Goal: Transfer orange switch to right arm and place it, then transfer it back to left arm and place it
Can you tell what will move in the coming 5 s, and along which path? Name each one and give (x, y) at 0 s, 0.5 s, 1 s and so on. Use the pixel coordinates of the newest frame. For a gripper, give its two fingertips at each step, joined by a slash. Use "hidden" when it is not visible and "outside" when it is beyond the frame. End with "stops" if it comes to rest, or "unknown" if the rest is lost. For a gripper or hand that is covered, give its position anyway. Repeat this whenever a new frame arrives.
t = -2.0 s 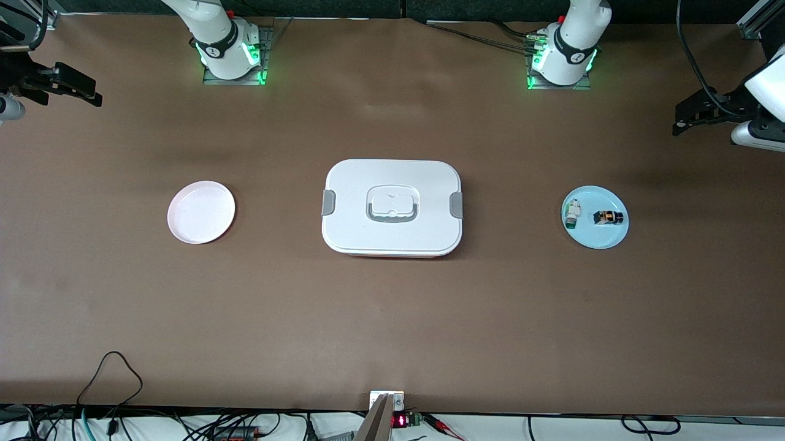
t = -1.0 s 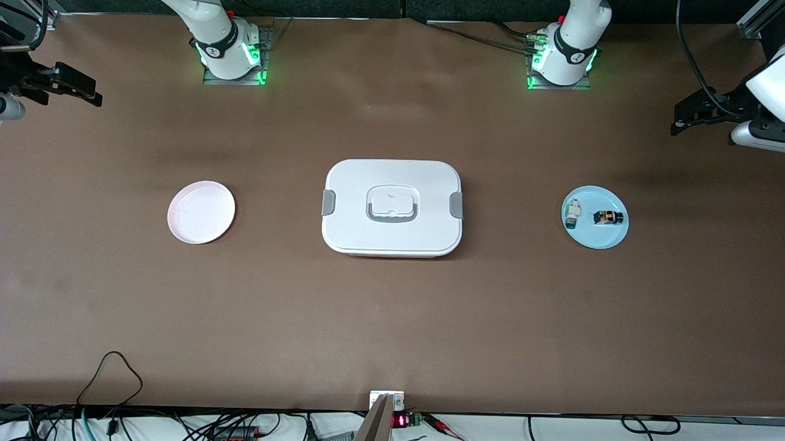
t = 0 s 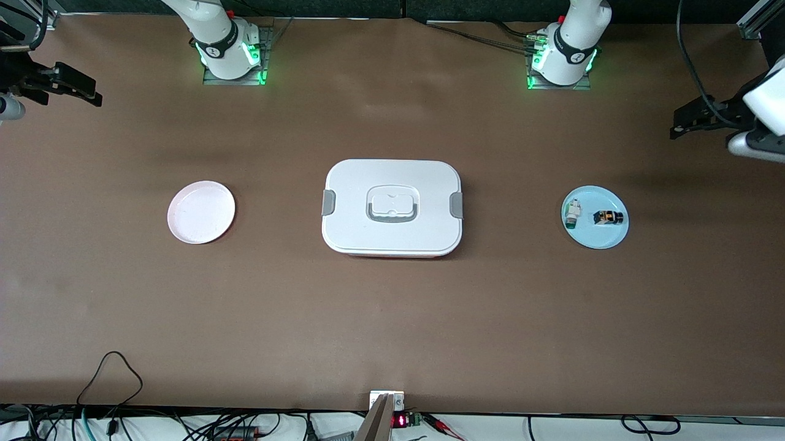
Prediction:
orange and black switch: (608, 217) (608, 217) (608, 217) (608, 217) (608, 217) (608, 217) (608, 216) (603, 209) (598, 201) (580, 167) (534, 111)
robot's left gripper: (672, 135)/(724, 143) (645, 163)/(688, 170) (623, 196)/(662, 202) (619, 213)/(655, 217) (607, 212)/(640, 214) (600, 213)/(631, 215) (596, 217)/(627, 218) (598, 218)/(620, 219) (588, 203)/(611, 205) (570, 165)/(591, 164) (526, 111)/(548, 102)
robot's right gripper: (49, 100)/(98, 102) (48, 100)/(97, 102) (47, 100)/(96, 102) (48, 100)/(97, 102) (53, 101)/(102, 102) (50, 101)/(99, 102) (49, 102)/(98, 103) (55, 111)/(103, 113) (70, 135)/(116, 136) (76, 138)/(122, 138) (117, 138)/(158, 132)

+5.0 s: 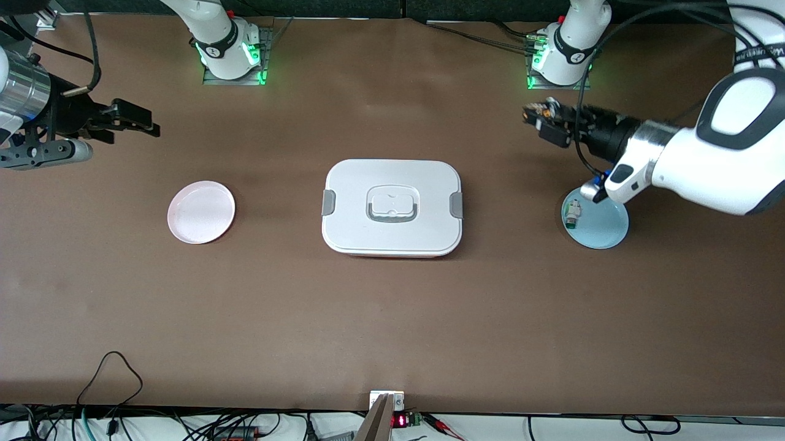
orange and black switch: (537, 114) (481, 63) (404, 82) (356, 86) (359, 90) (357, 93) (355, 96) stops
robot's left gripper: (529, 115)/(551, 106) (474, 67)/(496, 50) (391, 98)/(409, 67) (350, 105)/(366, 72) (351, 107)/(368, 73) (352, 110)/(368, 75) (348, 114)/(363, 79) stops
robot's right gripper: (115, 138)/(156, 132) (161, 142)/(189, 128) (204, 154)/(222, 138) (235, 162)/(241, 137) (263, 157)/(256, 132) (295, 141)/(284, 111) (319, 133)/(307, 103) (340, 126)/(329, 97) (349, 121)/(338, 93) (357, 120)/(349, 92) (360, 117)/(353, 90)

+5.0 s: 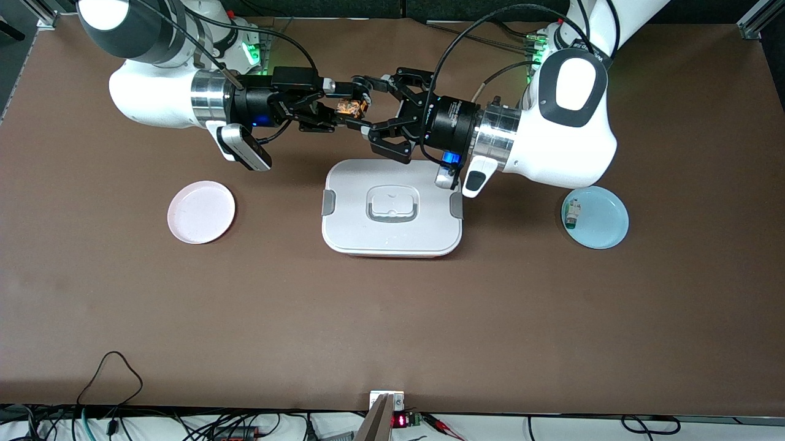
orange and black switch: (353, 100) (353, 100) (353, 100) (353, 100) (353, 100) (351, 100) (346, 100) (342, 101) (335, 105) (332, 110) (330, 113)
robot's left gripper: (347, 119)/(362, 83) (347, 119)/(362, 83) (347, 118)/(362, 82) (347, 118)/(361, 81) (347, 118)/(361, 81) (347, 124)/(366, 75) (347, 125)/(366, 75) (348, 123)/(370, 83) (357, 90)/(390, 75) (361, 80)/(396, 73) (382, 85)/(421, 90)
robot's right gripper: (360, 117)/(353, 91) (360, 113)/(351, 87) (363, 109)/(357, 93) (363, 108)/(360, 96) (363, 108)/(360, 96) (364, 108)/(360, 95) (361, 109)/(358, 96) (352, 112)/(350, 98) (338, 121)/(338, 107) (334, 127)/(333, 113) (334, 127)/(333, 113)

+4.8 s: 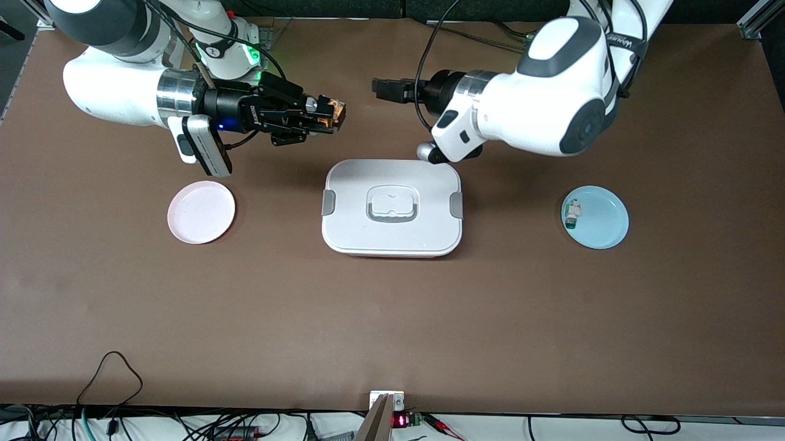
orange and black switch: (330, 113) (329, 114) (321, 122) (312, 132) (293, 148) (267, 167) (236, 179) (205, 186) (183, 190) (170, 194) (168, 198)
robot's left gripper: (375, 84)/(412, 84) (415, 111)/(456, 115) (475, 135)/(514, 142) (538, 121)/(584, 128) (572, 125)/(621, 134) (591, 132)/(641, 139) (633, 130)/(683, 131) (637, 136)/(687, 137) (654, 131)/(704, 134) (663, 130)/(712, 132) (661, 131)/(711, 132)
robot's right gripper: (334, 127)/(333, 113) (334, 127)/(333, 113) (330, 132)/(332, 119) (315, 145)/(318, 133) (295, 160)/(300, 149) (267, 180)/(274, 171) (242, 191)/(252, 183) (203, 193)/(214, 186) (181, 197)/(193, 189) (165, 203)/(175, 193) (165, 207)/(173, 195)

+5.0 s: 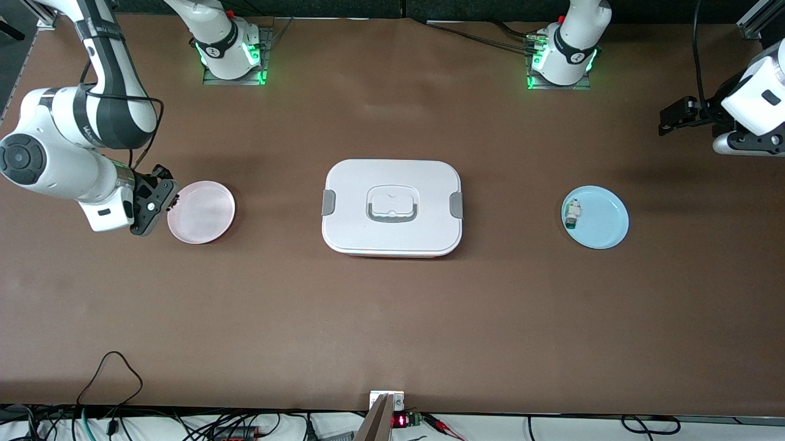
orange and black switch: (168, 198) (175, 205) (184, 208) hidden hidden (201, 211) stops
robot's left gripper: (661, 131)/(711, 133) (664, 131)/(715, 131) (677, 128)/(730, 128) (678, 128)/(732, 127) (678, 128)/(732, 127) (679, 129)/(733, 128) (683, 140)/(737, 139) stops
robot's right gripper: (165, 207)/(173, 196) (173, 213)/(179, 202) (182, 217)/(188, 206) (193, 218)/(198, 208) (195, 218)/(199, 207) (198, 215)/(203, 204) (195, 217)/(204, 199) (187, 222)/(204, 193) (186, 222)/(203, 193) (184, 223)/(201, 195) (159, 233)/(183, 203)

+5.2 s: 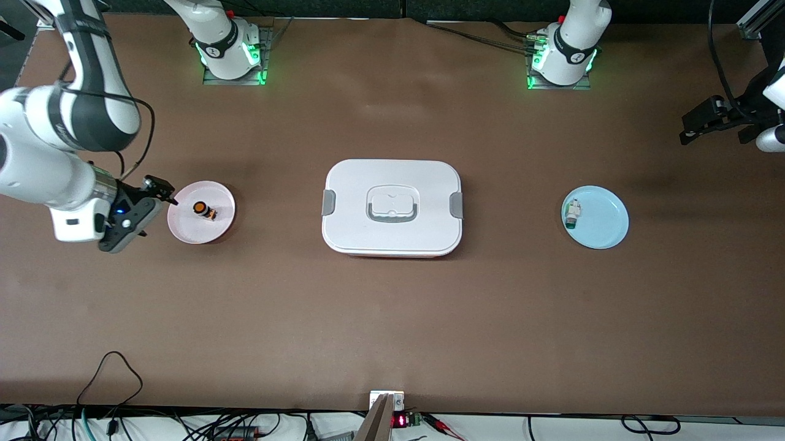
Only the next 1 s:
robot's right gripper: (143, 231)/(172, 203) (115, 192)/(155, 181) (83, 155)/(129, 157)

